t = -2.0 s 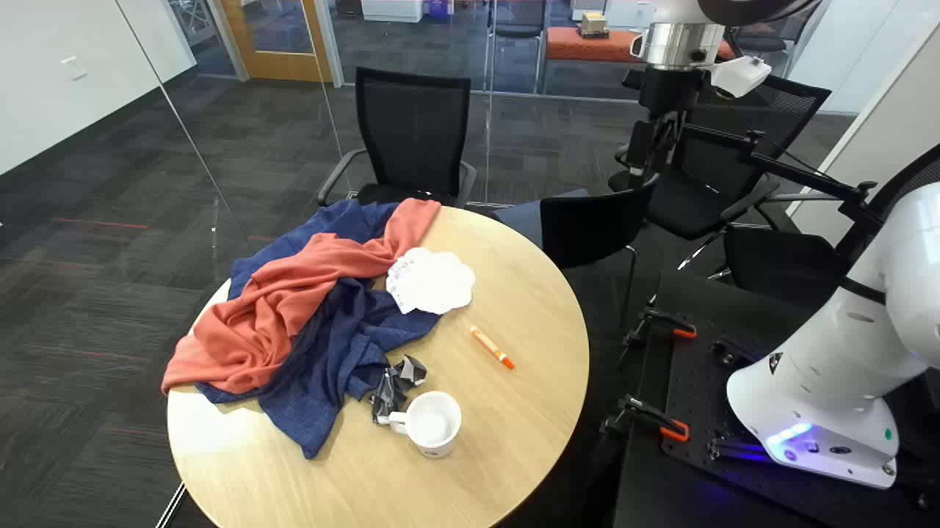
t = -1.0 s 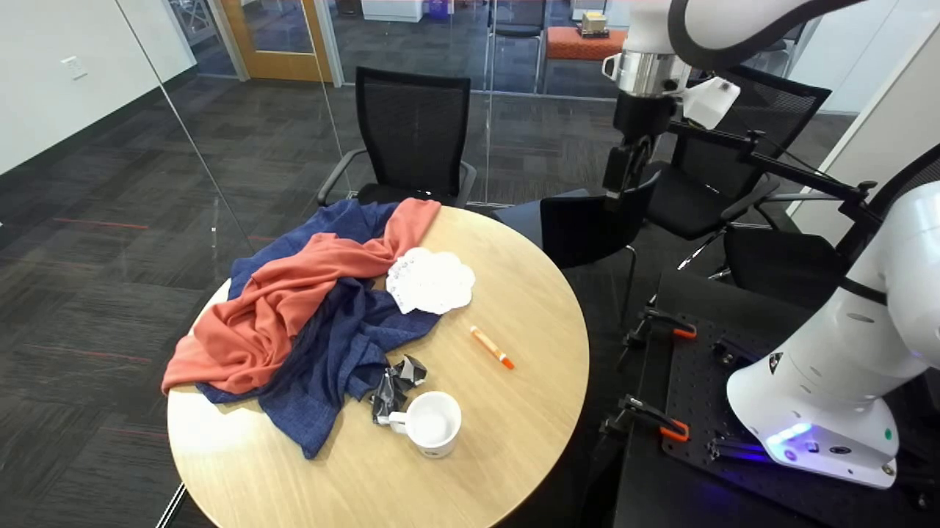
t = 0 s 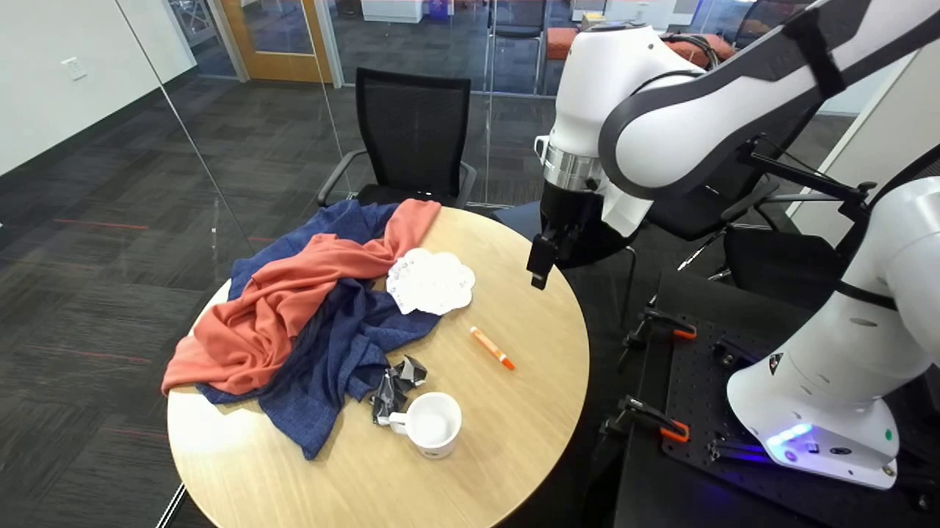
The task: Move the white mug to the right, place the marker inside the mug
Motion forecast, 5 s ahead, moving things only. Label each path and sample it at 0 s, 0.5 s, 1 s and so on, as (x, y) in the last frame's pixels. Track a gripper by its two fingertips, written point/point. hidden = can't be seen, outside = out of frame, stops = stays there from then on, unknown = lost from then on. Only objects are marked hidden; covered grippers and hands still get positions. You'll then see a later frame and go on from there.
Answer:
gripper: (560, 255)/(538, 283) (560, 258)/(538, 285) (546, 276)/(525, 308) (521, 306)/(499, 343) (491, 325)/(467, 363) (463, 345)/(438, 384) (461, 361)/(438, 401) (463, 363)/(440, 403) (461, 369)/(438, 409) (456, 376)/(432, 414) (448, 390)/(436, 409)

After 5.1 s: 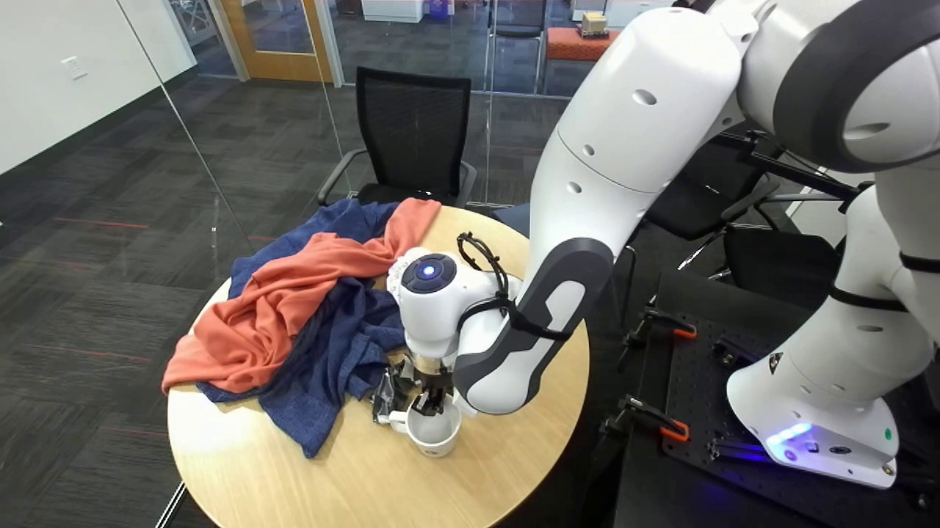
white mug: (432, 424) (427, 421) (424, 410) (417, 360) (433, 286) (464, 243) (490, 240) (499, 249) stops
crumpled black wrapper: (395, 387) (395, 387) (394, 385) (393, 374) (401, 366) stops
gripper: (447, 392)/(437, 408) (443, 399)/(440, 404) (443, 398)/(440, 403) (435, 344)/(430, 348) (450, 274)/(445, 275) (487, 235)/(482, 235) (512, 238)/(507, 237) (520, 248)/(516, 247) stops

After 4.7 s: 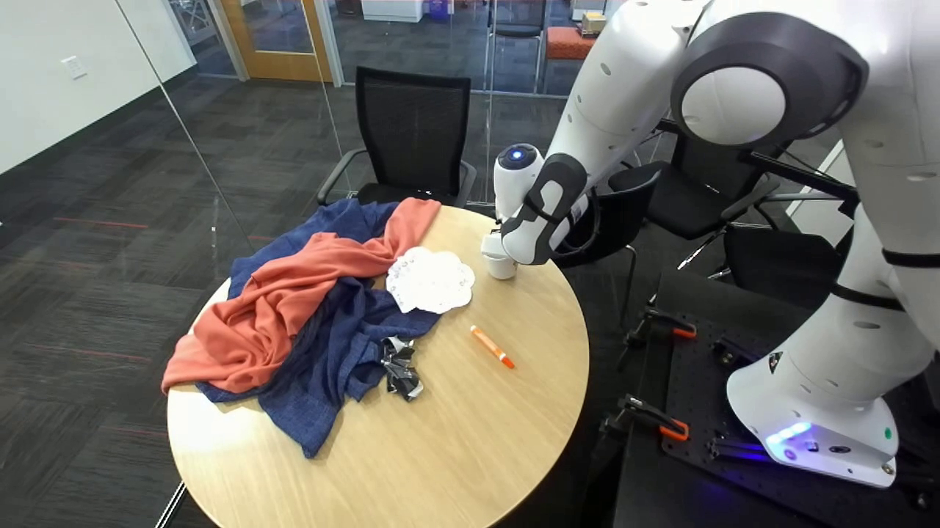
gripper: (520, 256)/(516, 256) (525, 255)/(510, 252) (533, 252)/(501, 247) (534, 241)/(500, 235) (533, 244)/(497, 246) (527, 270)/(494, 283) (528, 300)/(498, 320) (526, 312)/(497, 334) (517, 315)/(488, 337) (507, 318)/(478, 340) (503, 320)/(474, 342)

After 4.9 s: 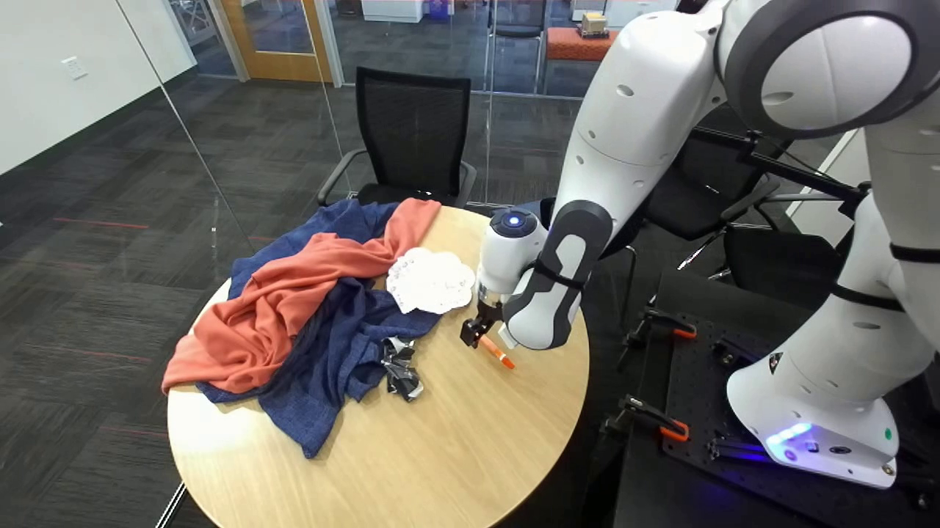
orange marker: (492, 348) (492, 348) (491, 342) (490, 336) (487, 328) (482, 300) (485, 276) (485, 264) (480, 255) (476, 246) (474, 239)
gripper: (503, 321)/(475, 342) (503, 321)/(475, 342) (499, 327)/(479, 342) (488, 332)/(483, 336) (479, 315)/(474, 319) (471, 286)/(465, 290) (474, 258)/(469, 263) (474, 255)/(468, 260) (469, 242)/(463, 246) (467, 225)/(460, 228) (471, 208)/(463, 210)

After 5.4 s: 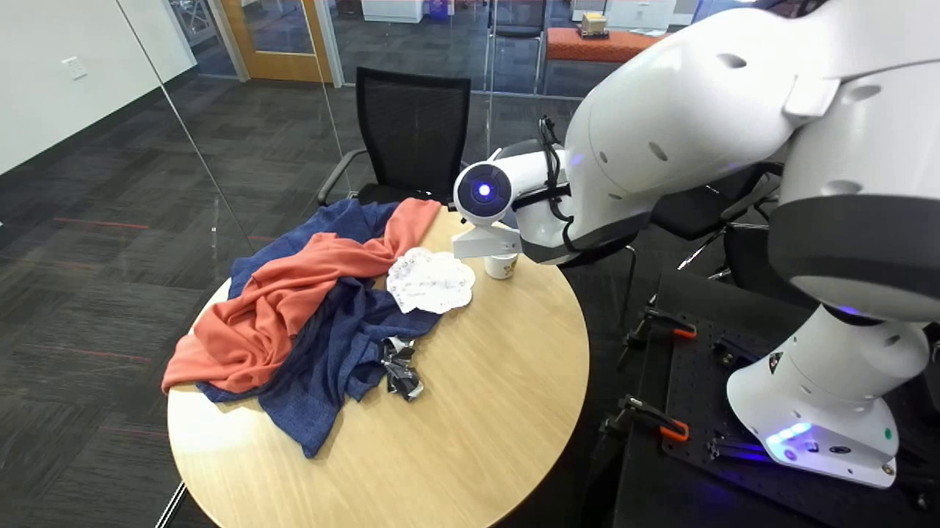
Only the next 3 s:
gripper: (482, 204)/(474, 205) (489, 201)/(483, 201) (498, 200)/(492, 199) (505, 201)/(498, 200) (505, 210)/(496, 209) (515, 207)/(486, 206) (503, 184)/(467, 191)

